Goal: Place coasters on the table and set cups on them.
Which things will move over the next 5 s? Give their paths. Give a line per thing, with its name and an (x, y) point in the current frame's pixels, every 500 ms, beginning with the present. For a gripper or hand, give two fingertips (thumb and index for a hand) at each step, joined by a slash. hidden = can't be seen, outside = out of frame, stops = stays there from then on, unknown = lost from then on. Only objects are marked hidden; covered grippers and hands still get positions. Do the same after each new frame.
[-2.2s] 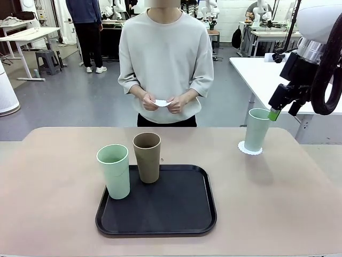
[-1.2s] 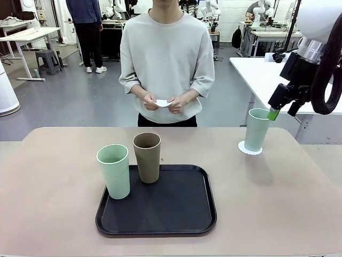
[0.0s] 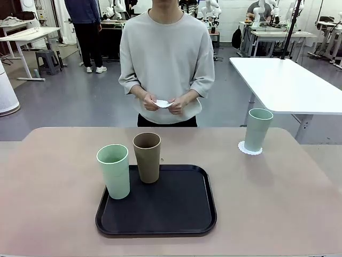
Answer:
white paper coaster: (163, 103) (133, 115) (103, 128) (73, 140) (62, 150) (60, 153) stops
white paper coaster: (164, 104) (166, 103) (168, 102) (169, 101) (170, 101) (167, 103) (159, 108) (153, 108) (158, 109) (164, 109) (167, 109)
hand on the left: (156, 101)/(159, 107) (128, 112)/(127, 115) (99, 124)/(96, 124) (71, 135)/(64, 133) (59, 146)/(52, 141) (75, 134)/(69, 134) (156, 107)/(158, 111) (149, 106)/(151, 111) (153, 107)/(155, 111) (159, 108)/(161, 112) (162, 108)/(164, 111)
hand on the right: (169, 102)/(168, 107) (171, 101)/(169, 106) (173, 101)/(170, 105) (175, 101)/(170, 104) (176, 101)/(172, 105) (173, 102)/(168, 107) (164, 105)/(160, 110) (158, 107)/(154, 111) (162, 108)/(159, 112) (169, 108)/(165, 112) (172, 108)/(169, 111)
robot's left gripper: outside outside outside outside outside outside outside outside outside (17, 121)/(0, 103) (16, 120)/(0, 102)

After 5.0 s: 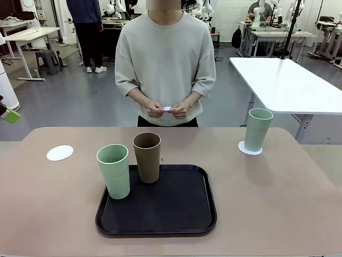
robot's left gripper: (16, 120)/(0, 102) (32, 131)/(23, 117) (50, 127)/(58, 113) (49, 145)/(68, 130) (49, 148)/(68, 132) (49, 149)/(68, 133) (60, 160)/(75, 140) (78, 165)/(89, 148) (85, 172)/(98, 155) (85, 175)/(98, 157) (85, 175)/(98, 157)

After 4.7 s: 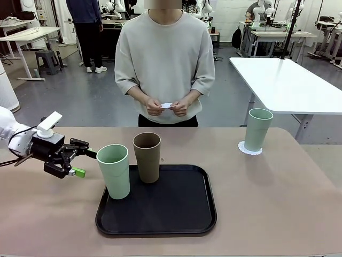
robot's left gripper: (85, 175)/(98, 157) (86, 176)/(99, 158) (88, 178)/(102, 159) (95, 178)/(108, 159) (100, 181)/(113, 162) (103, 181)/(116, 163) (104, 184)/(118, 166) (107, 188)/(121, 169) (111, 188)/(124, 172) (120, 181)/(121, 180) (111, 187)/(123, 172)

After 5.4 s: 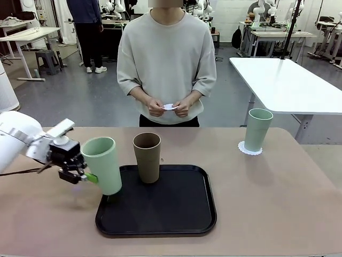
light green cup: (103, 165) (57, 111) (56, 107) (55, 103) (46, 97) (36, 93) (30, 96) (31, 99) (35, 112) (39, 118) (43, 120)
robot's left gripper: (99, 181)/(114, 164) (54, 135)/(76, 117) (51, 120)/(70, 106) (51, 119)/(70, 105) (48, 109)/(64, 97) (33, 106)/(45, 95) (28, 108)/(39, 98) (28, 108)/(39, 99) (33, 122)/(46, 112) (35, 130)/(48, 119) (40, 131)/(52, 121)

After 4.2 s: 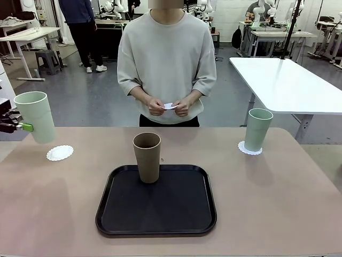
light green cup: (37, 117) (41, 119) (45, 121) (46, 124) (46, 128) (49, 130) (53, 133) stops
robot's left gripper: (34, 128)/(47, 118) (36, 130)/(49, 119) (43, 131)/(54, 122) (44, 135)/(55, 126) (42, 139)/(54, 129) (45, 140)/(57, 131) (49, 142)/(61, 132) stops

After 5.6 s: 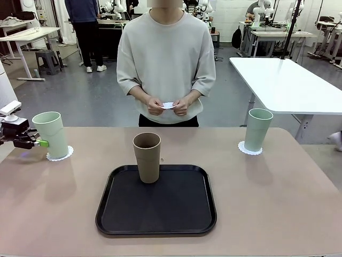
robot's left gripper: (49, 144)/(60, 134) (49, 146)/(60, 135) (48, 145)/(60, 135) (48, 145)/(60, 135) (47, 145)/(60, 134) (46, 146)/(60, 135) (45, 145)/(59, 135) (43, 147)/(58, 136) (39, 147)/(54, 136) (36, 146)/(50, 135) (26, 136)/(34, 125)

